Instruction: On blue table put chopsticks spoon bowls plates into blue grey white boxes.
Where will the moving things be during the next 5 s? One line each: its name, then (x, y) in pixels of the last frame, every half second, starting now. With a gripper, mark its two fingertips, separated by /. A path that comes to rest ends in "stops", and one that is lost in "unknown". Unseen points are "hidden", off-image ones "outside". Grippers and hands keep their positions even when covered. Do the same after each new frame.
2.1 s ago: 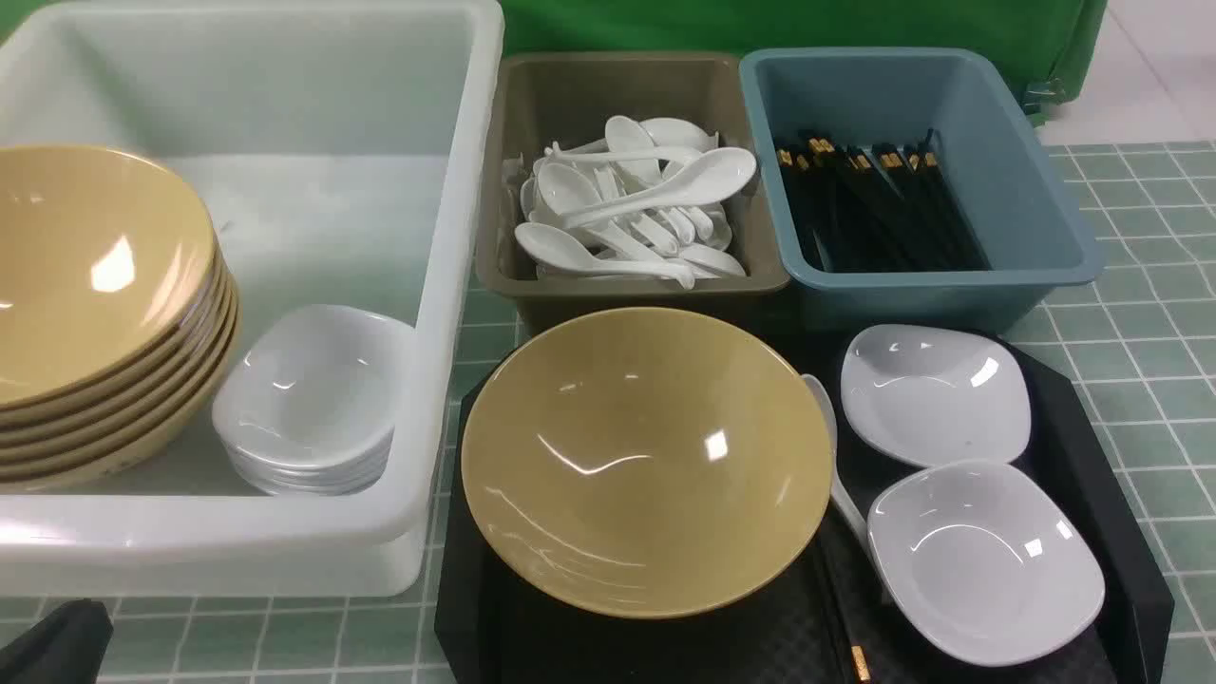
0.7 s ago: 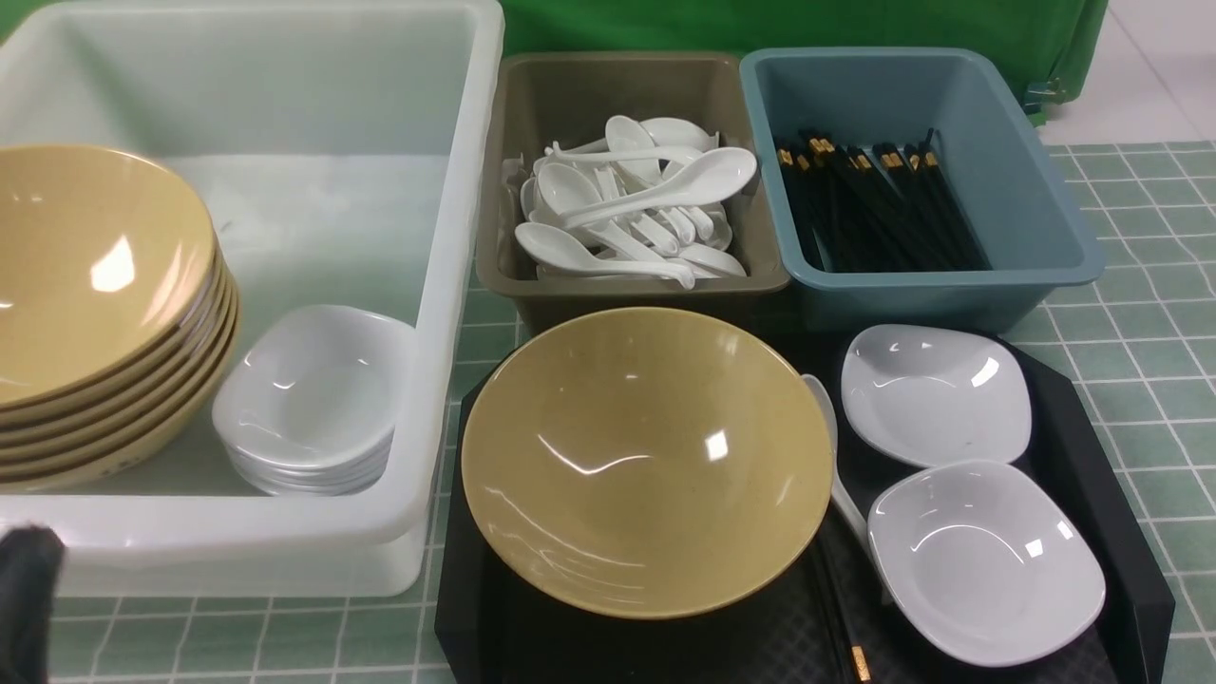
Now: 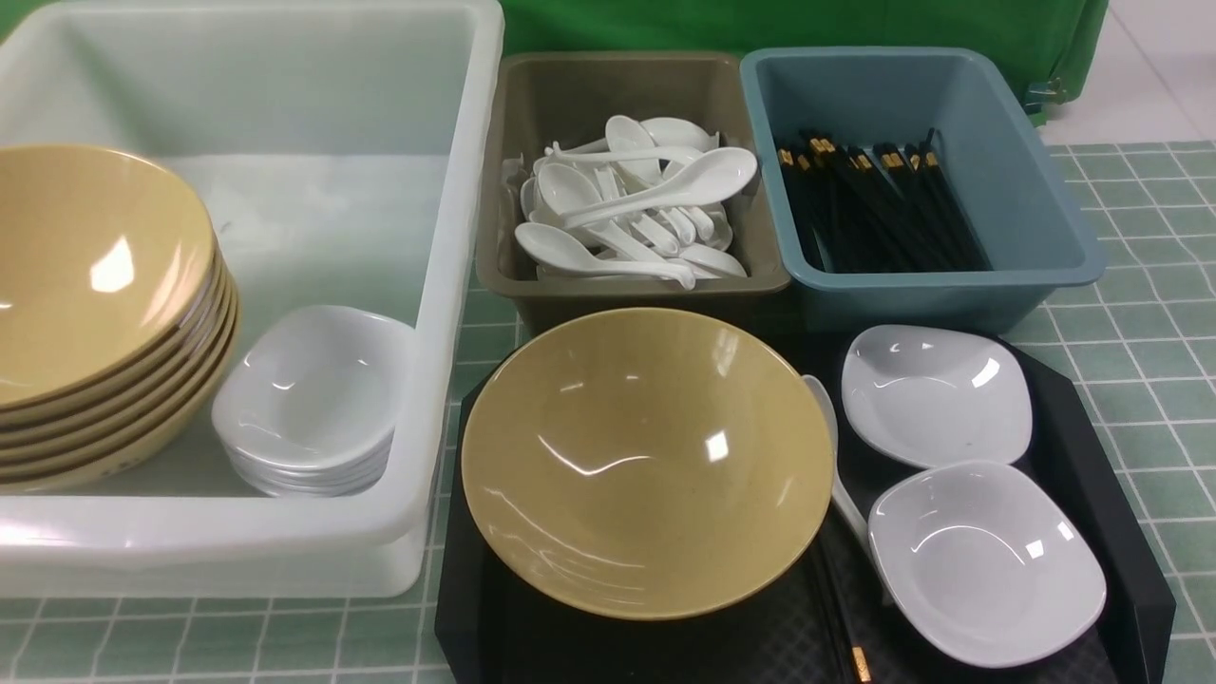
large yellow bowl: (648, 462) (648, 462) (648, 462) (650, 471) (754, 512) (756, 511) (740, 479) (714, 425) (165, 178) (32, 198) (24, 255)
robot's left gripper: outside (6, 143)/(7, 143) (651, 323)/(652, 324) (757, 524)/(758, 525) (814, 476)/(820, 479) (597, 403)/(666, 449) (627, 433)/(650, 449) (603, 287)/(604, 287) outside outside outside
robot's right gripper: outside outside (1051, 634)/(1054, 629) (1011, 682)/(1013, 676) (1007, 671)/(1010, 665) stops

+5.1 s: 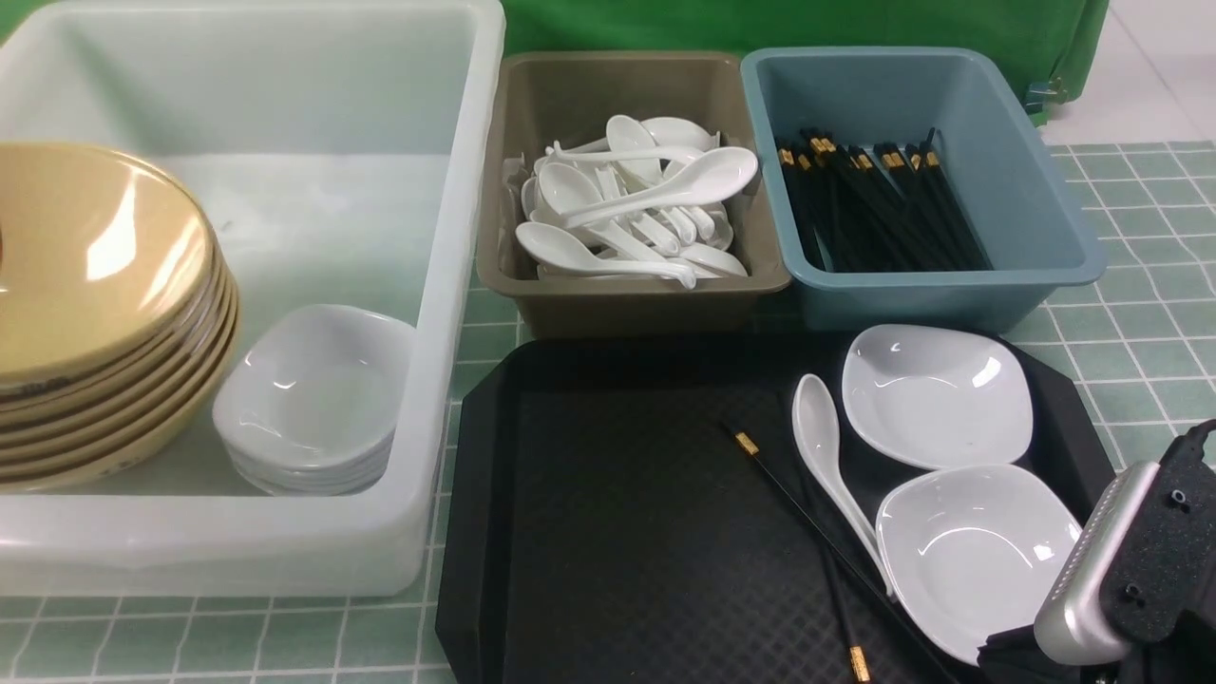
small white dish: (994, 564) (994, 564) (994, 564) (941, 455) (889, 346) (836, 237) (548, 322) (279, 404) (284, 412) (301, 393) (315, 378)
white soup spoon: (838, 475) (838, 475) (838, 475) (830, 476) (821, 478) stops
black chopstick with gold band: (840, 553) (840, 553) (840, 553) (830, 555) (819, 557) (809, 559) stops
robot's right gripper: (1004, 666)/(1010, 654) (1000, 658)/(1009, 642) (1087, 496)/(1147, 466) (1021, 535)/(1085, 513) (1025, 526)/(1047, 519) (903, 180)/(912, 174) (292, 242)/(296, 229) (293, 325)/(306, 270) outside (938, 296)/(948, 289) (896, 447)/(907, 440)

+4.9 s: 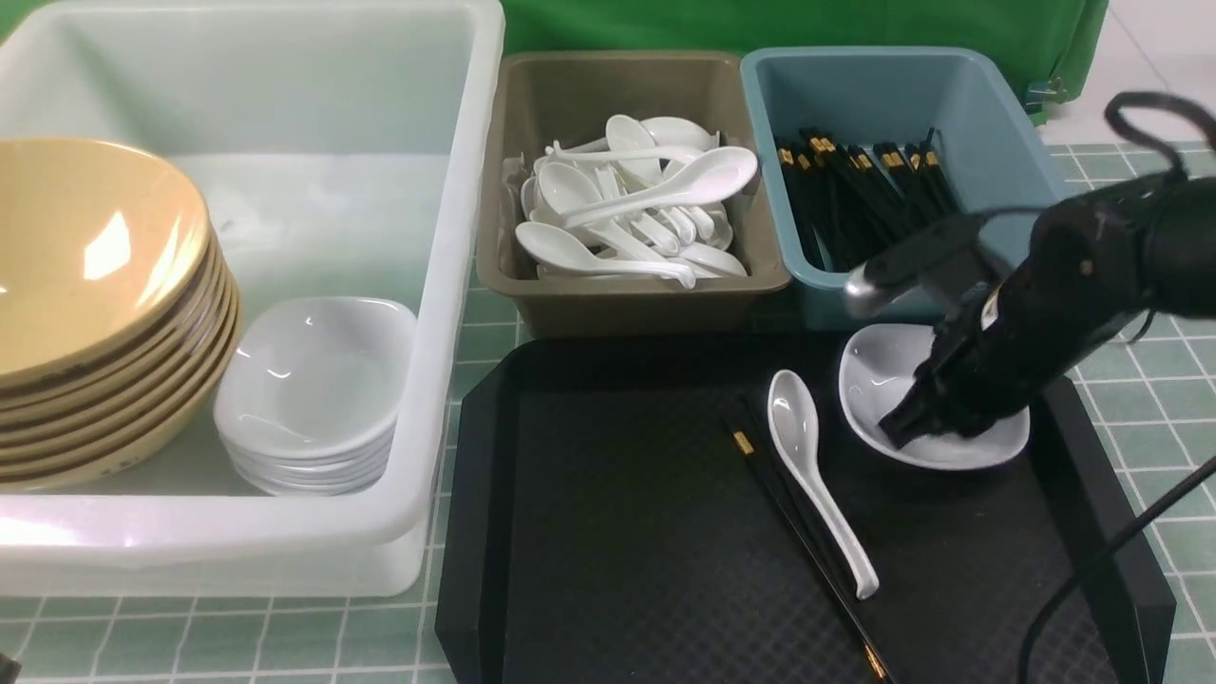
small white dish: (935, 395) (897, 458) (899, 456) (690, 402) (482, 348) (274, 295) (307, 355) (312, 376) stops
white soup spoon: (817, 477) (819, 477) (825, 477) (825, 477) (825, 477) (825, 477) (825, 477) (825, 477) (801, 425) (742, 297) (691, 194)
robot's right gripper: (922, 423)/(934, 416) (908, 405)/(926, 394) (943, 478)/(987, 471) (953, 438)/(967, 436) (724, 55)/(733, 50) (346, 234)/(352, 223) (343, 235)/(368, 166) (860, 199)/(910, 159) (902, 502)/(945, 471) (867, 532)/(878, 522) (693, 167)/(704, 158)

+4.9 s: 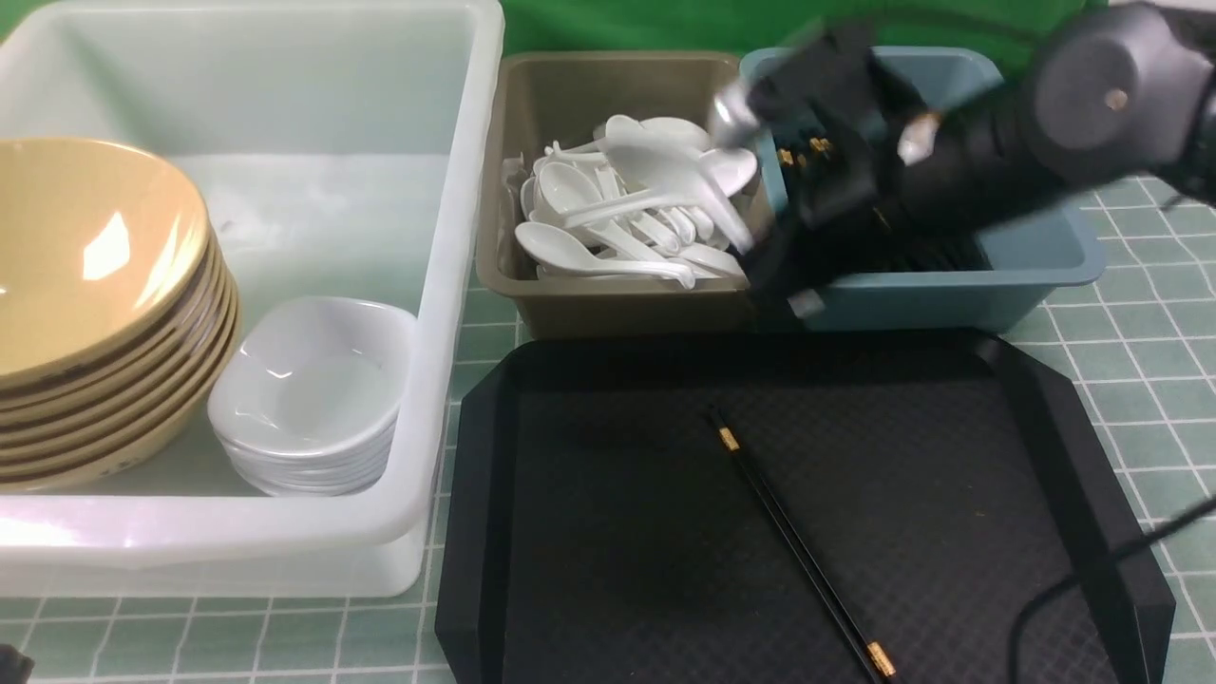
white soup spoon: (695, 194) (674, 197) stops
black chopstick with gold band: (809, 547) (809, 547) (809, 547) (808, 541) (814, 534) (846, 420) (892, 234) (886, 179) (870, 193) stops
black chopstick with gold band: (798, 555) (798, 555) (798, 555) (796, 557) (809, 553) (819, 549) (819, 549) (819, 549) (819, 549) (813, 537) (811, 401)
robot's right gripper: (744, 258)/(754, 249) (634, 206)/(671, 177) (766, 475)/(801, 449) (787, 564)/(809, 543) (793, 561)/(801, 553) (806, 524)/(814, 514) (828, 129)/(840, 120) (835, 149)/(865, 134) (847, 476)/(879, 455) (776, 547)/(791, 526) (742, 334)/(748, 324)

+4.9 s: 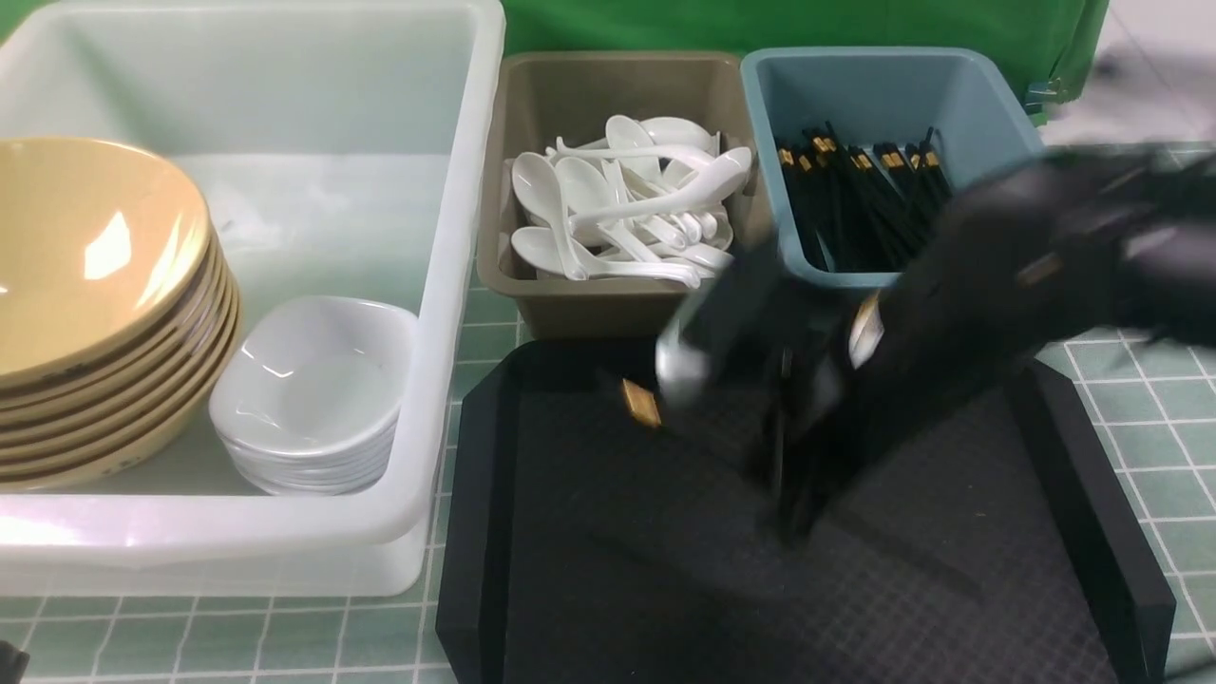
black chopstick with gold band: (788, 486) (901, 57) (925, 210) stops
robot's left gripper: outside outside outside outside outside outside outside outside outside outside (105, 609)/(106, 609)
robot's right gripper: (760, 484)/(765, 475) outside (860, 175)/(898, 171) outside (1113, 515)/(1119, 507) outside outside outside stops

